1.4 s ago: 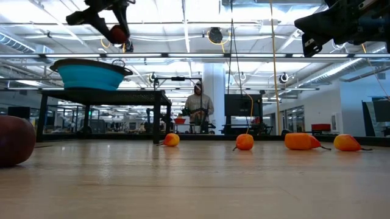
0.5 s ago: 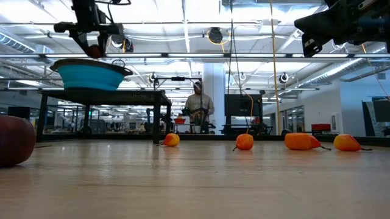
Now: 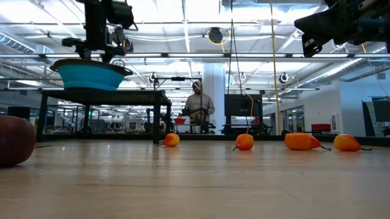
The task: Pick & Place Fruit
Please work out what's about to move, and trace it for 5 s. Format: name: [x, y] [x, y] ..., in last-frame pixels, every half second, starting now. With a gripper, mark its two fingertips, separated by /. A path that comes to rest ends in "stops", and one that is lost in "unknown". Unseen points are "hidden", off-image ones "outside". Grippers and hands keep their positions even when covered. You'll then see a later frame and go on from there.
blue bowl with dark rim: [91, 74] [91, 74] [91, 74] [91, 74] [102, 75] [108, 76] stops
robot's left gripper: [92, 72]/[104, 74] [90, 80]/[103, 83] [89, 77]/[102, 79] [87, 73]/[103, 76] [100, 72]/[118, 68] [102, 54]/[121, 48] [104, 50]/[121, 44] [108, 49]/[121, 46] [122, 41]/[135, 32] [113, 18]/outside [71, 26]/outside

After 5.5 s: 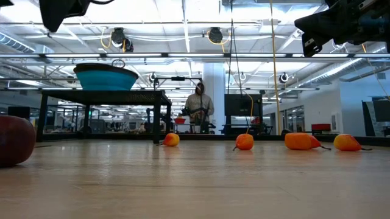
dark red apple: [7, 141] [7, 141] [7, 141] [7, 141] [7, 141] [7, 141] [7, 141] [7, 129] hidden hidden hidden
robot's left gripper: outside/[44, 35] outside/[49, 56] outside/[51, 57] outside/[54, 58] outside/[47, 105] outside/[38, 150] outside/[35, 156] outside/[18, 155] [51, 65]/[84, 59] outside outside

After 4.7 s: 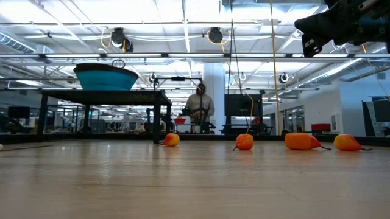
dark red apple: hidden hidden hidden hidden [139, 15] [115, 39] [90, 63] hidden hidden hidden hidden
robot's left gripper: outside outside outside outside [139, 21]/[149, 13] [103, 53]/[115, 52] [88, 65]/[99, 66] [96, 76]/[107, 76] [102, 74]/[112, 74] stops

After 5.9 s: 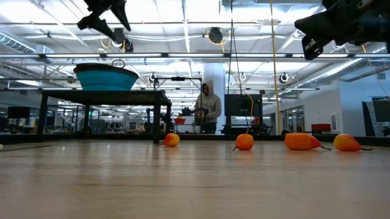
robot's left gripper: [118, 41]/[130, 32] [129, 24]/[141, 9] [163, 6]/outside [173, 14]/outside [161, 22]/outside [132, 34]/[133, 12] [116, 40]/[111, 19] [109, 41]/[104, 19] stops
robot's right gripper: [295, 24]/[295, 24] [295, 23]/[295, 24] [296, 22]/[295, 23] [299, 31]/[299, 31] [306, 34]/[305, 34] [329, 64]/[329, 65] [358, 92]/[352, 97] [355, 106]/[342, 112] [353, 128]/[343, 131] [359, 149]/[349, 151] [354, 150]/[349, 151]

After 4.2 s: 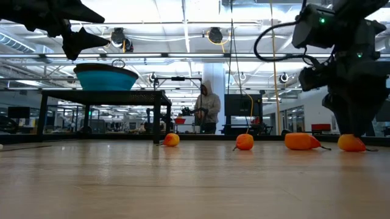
orange-red pear: [352, 143] [352, 143] [353, 135] [355, 124] hidden hidden hidden hidden hidden [282, 58] [275, 57]
robot's left gripper: [109, 41]/[104, 20] [109, 41]/[104, 19] [109, 41]/[104, 19] [111, 36]/[105, 14] [112, 30]/[107, 4] [112, 31]/[107, 4] [112, 31]/[107, 4] [112, 31]/[107, 4] [111, 31]/[108, 4] [120, 23]/outside [144, 13]/outside
robot's right gripper: [354, 137]/[344, 140] [358, 150]/[349, 151] [353, 150]/[349, 151] [360, 115]/[357, 121] outside/[282, 4] outside outside outside outside [266, 30]/[267, 40] [272, 64]/[271, 69]

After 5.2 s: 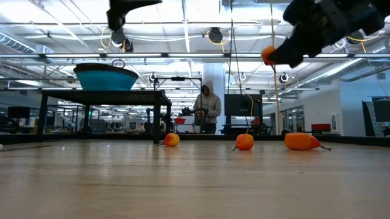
orange-red pear: [270, 56] [265, 25] [268, 12] [269, 6] [259, 1] [249, 1] [247, 5] [240, 11] [226, 17] [201, 24] [161, 30]
robot's left gripper: outside outside outside [243, 9]/outside [242, 11]/outside [237, 19]/outside [241, 18]/outside [243, 19]/[253, 7] [240, 23]/[248, 14] [199, 24]/[206, 18] [163, 28]/[169, 25]
robot's right gripper: [267, 59]/[265, 62] [259, 27]/[256, 30] [263, 15]/[260, 18] [266, 9]/[262, 12] [255, 4]/[252, 8] [243, 3]/[240, 6] [242, 5]/[240, 8] [245, 21]/[243, 25] [253, 32]/[248, 40] [270, 67]/[265, 73] [264, 65]/[264, 65]

